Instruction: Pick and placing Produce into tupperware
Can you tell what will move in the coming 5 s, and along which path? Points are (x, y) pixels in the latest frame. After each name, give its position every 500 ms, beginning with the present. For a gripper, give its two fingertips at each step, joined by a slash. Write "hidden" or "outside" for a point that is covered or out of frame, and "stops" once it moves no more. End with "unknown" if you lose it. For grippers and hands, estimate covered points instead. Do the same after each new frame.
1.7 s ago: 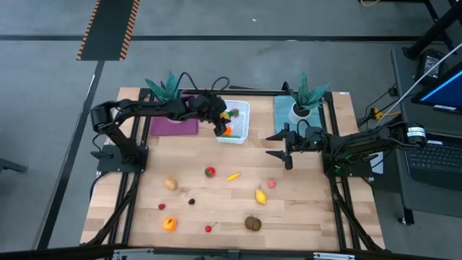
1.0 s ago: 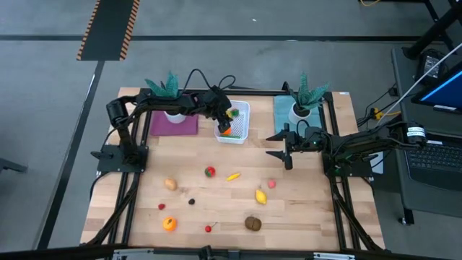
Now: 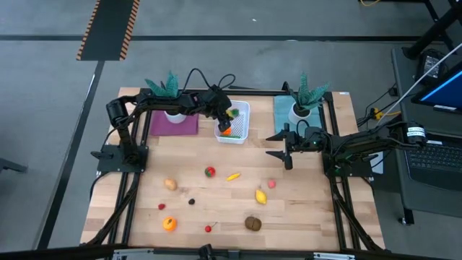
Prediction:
robot's left gripper: (231, 113)/(233, 119) (230, 111)/(233, 117) (232, 109)/(234, 115) (231, 112)/(233, 118) (232, 113)/(234, 119) (229, 113)/(231, 120) (229, 113)/(232, 121) (229, 112)/(232, 120) (228, 108)/(233, 118) (238, 108)/(240, 121) (225, 124)/(225, 138)

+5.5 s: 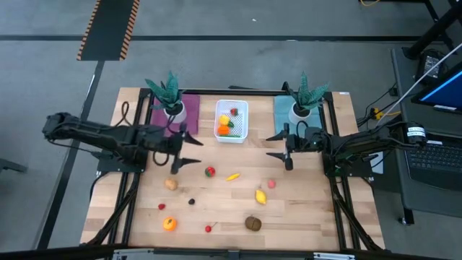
robot's left gripper: (203, 146)/(201, 161) (198, 156)/(194, 170) (197, 158)/(193, 172) (182, 165)/(179, 179) (170, 180)/(170, 194) (171, 182)/(168, 197) (172, 183)/(170, 198) (172, 179)/(171, 193) stops
robot's right gripper: (266, 153)/(266, 141) (264, 165)/(262, 152) (261, 163)/(260, 149) stops

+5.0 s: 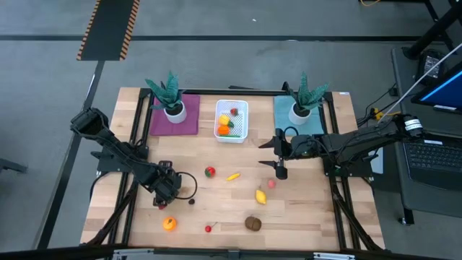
tan potato: hidden hidden hidden (191, 173) (199, 170) (203, 163) (208, 151) (211, 133) (215, 126) (228, 115) (234, 114)
robot's left gripper: (172, 180)/(171, 191) (171, 182)/(171, 190) (182, 182)/(182, 190) (194, 169)/(195, 178) (206, 166)/(206, 174) (209, 162)/(208, 170) (213, 149)/(213, 156) (214, 128)/(216, 135) (215, 123)/(218, 129) (233, 110)/(236, 116) (236, 113)/(238, 120)
robot's right gripper: (259, 162)/(259, 148) (259, 162)/(259, 148) (259, 162)/(259, 148) (259, 161)/(260, 148) (260, 161)/(259, 148) (262, 159)/(260, 146) (267, 150)/(267, 138) stops

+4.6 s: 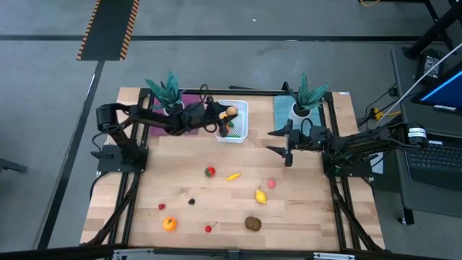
tan potato: (232, 111) (235, 115) (232, 118) (233, 119) (234, 119) (236, 121) stops
robot's left gripper: (234, 108)/(237, 115) (236, 113)/(238, 120) (233, 116)/(235, 123) (234, 117)/(235, 124) (234, 119)/(235, 126) (239, 119)/(240, 125) (239, 120)/(240, 126) (238, 119)/(239, 127) (238, 113)/(240, 121) (228, 119)/(229, 128) (208, 124)/(210, 133)

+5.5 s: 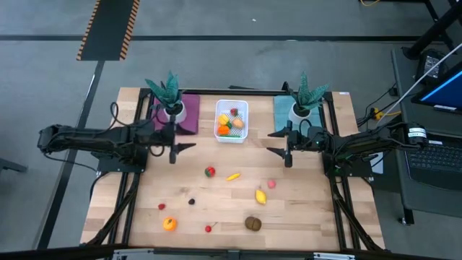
robot's left gripper: (196, 135)/(196, 144) (190, 160)/(186, 169) (190, 161)/(186, 170) (191, 157)/(188, 166) (193, 157)/(190, 166) (201, 160)/(200, 169) (205, 162)/(205, 171) (210, 166)/(212, 175) stops

